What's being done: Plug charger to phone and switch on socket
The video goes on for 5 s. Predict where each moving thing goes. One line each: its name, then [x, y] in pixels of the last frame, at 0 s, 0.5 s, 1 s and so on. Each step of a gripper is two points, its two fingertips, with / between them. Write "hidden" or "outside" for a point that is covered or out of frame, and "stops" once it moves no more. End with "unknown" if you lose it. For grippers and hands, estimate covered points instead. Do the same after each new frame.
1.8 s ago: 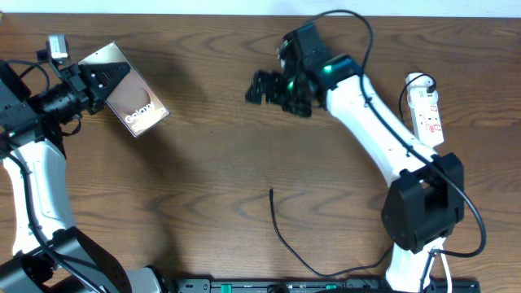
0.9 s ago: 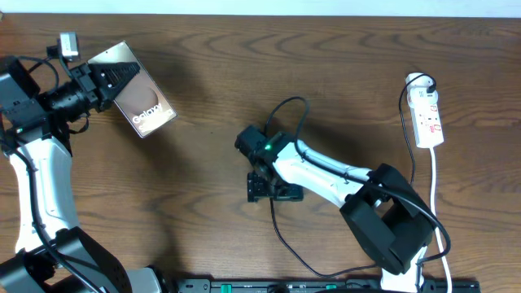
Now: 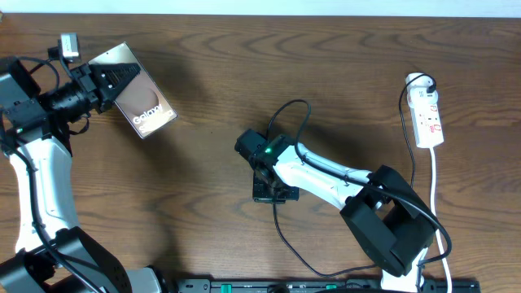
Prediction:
Galaxy smartphone: [134, 90] [134, 90] [134, 90] [145, 90] [148, 90] [148, 90] [148, 90] [148, 90] [148, 90] [150, 90] [158, 90]
black charging cable: [358, 268] [357, 253] [358, 232] [353, 224] [357, 238] [367, 255] [374, 265] [371, 263] [355, 239] [343, 218] [340, 217]
robot's left gripper: [138, 68]/[138, 68] [138, 68]/[138, 67] [138, 68]/[138, 67] [151, 69]/[151, 68] [153, 69]/[154, 69] [153, 69]/[153, 68] [153, 69]/[153, 68] [153, 69]/[153, 68] [153, 69]/[153, 68] [153, 69]/[153, 68] [164, 69]/[165, 68]
robot's right gripper: [274, 200]/[274, 200] [262, 186]/[262, 186] [229, 160]/[229, 160] [218, 168]/[218, 168] [221, 160]/[221, 160] [290, 164]/[290, 164] [295, 187]/[295, 187] [282, 200]/[282, 200] [229, 157]/[229, 157] [210, 154]/[210, 154] [211, 157]/[211, 157]

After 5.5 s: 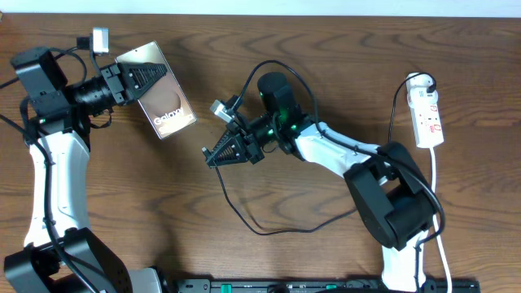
Galaxy smartphone: [158, 90] [163, 90] [167, 90] [172, 90] [176, 90] [177, 90] [178, 91] [178, 91] [177, 91] stops
black charging cable: [339, 217] [337, 215] [335, 214] [332, 212] [331, 212] stops
robot's left gripper: [164, 68]/[164, 68] [165, 69]/[165, 68] [178, 69]/[178, 69] [176, 68]/[176, 68] [185, 69]/[185, 69] [186, 70]/[187, 70] [187, 71]/[187, 71] [187, 71]/[187, 71] [187, 71]/[187, 71] stops
robot's right gripper: [208, 162]/[208, 162] [206, 159]/[206, 159] [204, 155]/[204, 155] [202, 152]/[202, 152] [200, 149]/[200, 149] [200, 148]/[200, 148] [203, 147]/[203, 147] [202, 147]/[202, 147] [202, 146]/[202, 146] [200, 143]/[200, 143] [198, 141]/[198, 141]

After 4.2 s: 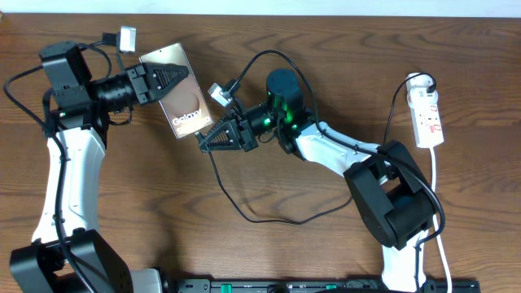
Galaxy smartphone: [177, 90] [175, 89] [174, 87] [175, 86] [175, 85] [178, 86] [183, 92] [181, 101] [173, 122] [180, 134] [183, 141]
black charging cable: [331, 211] [330, 209] [329, 208] [329, 207] [329, 206] [329, 207] [330, 208] [333, 209] [335, 214] [337, 219] [338, 222]
robot's left gripper: [187, 70]/[187, 70] [185, 68]/[185, 68] [184, 68]/[184, 68] [186, 68]/[186, 68] [186, 67]/[186, 67] [193, 71]/[193, 71] [194, 71]/[194, 71] [184, 84]/[185, 84] [173, 108]/[174, 107] [178, 123]/[179, 122] [181, 131]/[182, 130]
robot's right gripper: [201, 145]/[201, 145] [199, 142]/[199, 142] [198, 141]/[198, 141] [196, 136]/[196, 136] [196, 136]/[196, 136] [196, 122]/[196, 113] [196, 117]/[199, 105] [217, 97]/[221, 89] [225, 94]/[232, 91] stops

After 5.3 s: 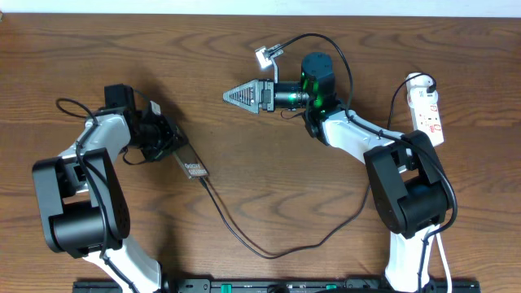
Galaxy smartphone: [186, 151] [188, 153] [189, 153] [201, 151] stops
robot's left gripper: [183, 142]/[184, 142] [185, 147]/[186, 146] [184, 148]/[187, 145] [183, 153]/[194, 140] [181, 167]/[197, 148] [165, 156]/[188, 137] [150, 137]/[181, 120] [146, 138]/[178, 121] [144, 130]/[176, 114] stops
robot's right gripper: [225, 96]/[232, 93] [225, 96]/[232, 93] [225, 96]/[232, 93] [225, 96]/[232, 94] [225, 97]/[233, 95] [227, 101]/[240, 104] [263, 106]/[284, 118] [328, 81]/[368, 91] [465, 76]/[491, 103] [456, 83]/[483, 101] [417, 98]/[443, 108]

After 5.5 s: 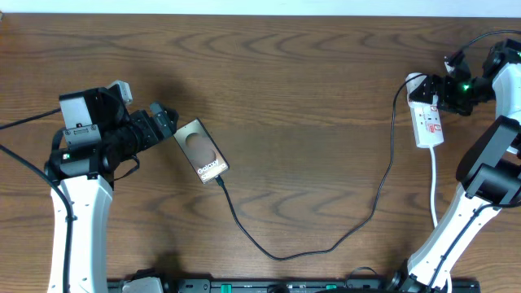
robot's right gripper: [413, 96]/[439, 105] [414, 98]/[441, 108] [416, 97]/[444, 107] [406, 95]/[435, 104] [406, 94]/[435, 104] [407, 93]/[434, 104] [408, 94]/[433, 105] [411, 96]/[432, 106] [415, 98]/[436, 109] [439, 76]/[475, 93] [454, 84]/[495, 110]

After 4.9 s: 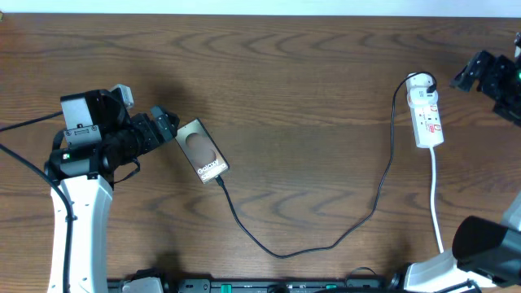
robot's left gripper: [145, 135]/[177, 118] [145, 136]/[177, 118] [145, 136]/[177, 118] [140, 121]/[177, 109] [138, 129]/[182, 132] [144, 152]/[186, 158] [145, 165]/[186, 168] stops
robot's right gripper: [454, 82]/[495, 108] [455, 84]/[496, 110] [455, 84]/[496, 111] [455, 84]/[496, 111] [455, 84]/[496, 111] [455, 84]/[496, 111] [455, 84]/[496, 111] [455, 84]/[496, 111] [455, 84]/[496, 111] [455, 84]/[496, 111] [466, 77]/[509, 103]

